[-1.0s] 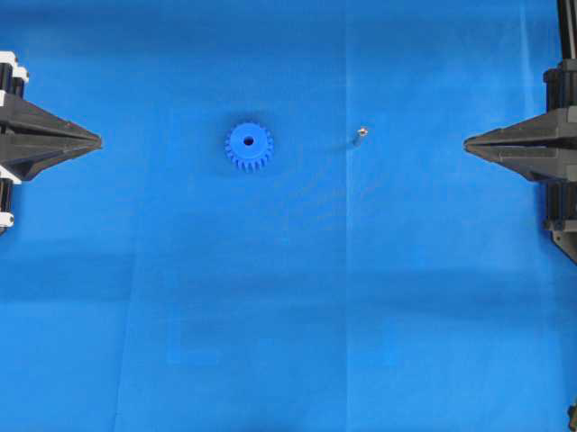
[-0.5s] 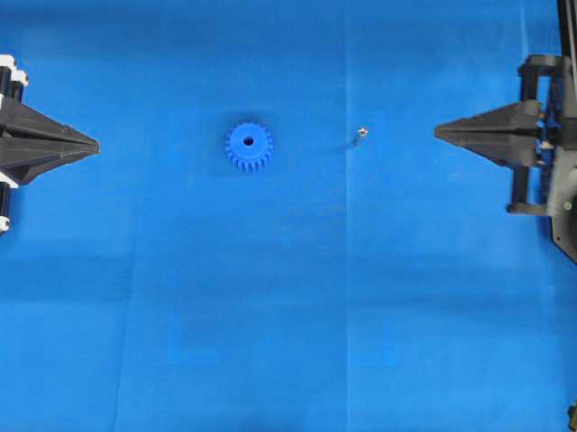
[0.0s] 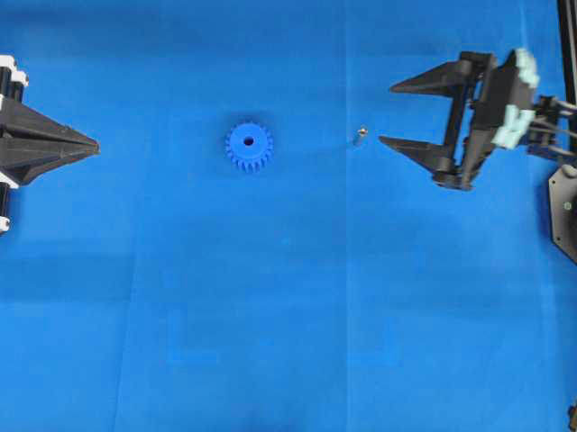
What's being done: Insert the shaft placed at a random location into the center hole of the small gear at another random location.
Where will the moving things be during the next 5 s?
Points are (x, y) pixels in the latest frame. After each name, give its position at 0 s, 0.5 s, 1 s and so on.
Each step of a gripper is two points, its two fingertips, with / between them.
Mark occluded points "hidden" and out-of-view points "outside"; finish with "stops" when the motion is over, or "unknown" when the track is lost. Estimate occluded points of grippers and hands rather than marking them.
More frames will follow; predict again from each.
small metal shaft: (361, 135) (361, 135) (361, 135) (364, 130) (355, 123) (312, 125) (268, 127) (240, 132) (240, 136) (244, 124) (245, 129)
robot's left gripper: (66, 154)/(65, 160) (66, 155)/(65, 161) (62, 154)/(61, 160) (62, 155)/(61, 161) (64, 156)/(63, 162) (68, 160)/(67, 166) (71, 162)/(70, 168) stops
robot's right gripper: (385, 143)/(398, 90) (360, 145)/(373, 104) (361, 141)/(362, 134) (363, 136)/(364, 131) (369, 128)/(371, 123) (314, 121)/(315, 116) (252, 131)/(253, 125) (238, 137)/(239, 132) (239, 143)/(240, 138) (240, 125)/(242, 120) (243, 133)/(244, 128)

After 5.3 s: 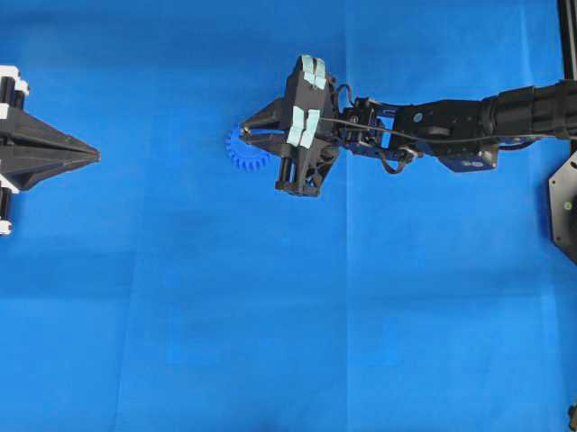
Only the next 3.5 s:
small metal shaft: (245, 132) (244, 123) (244, 126) (246, 130) (248, 124) stops
robot's right gripper: (243, 135)/(245, 130) (241, 127)/(243, 122) (242, 129)/(243, 123) (244, 135)/(245, 130) (246, 123)/(247, 118) stops

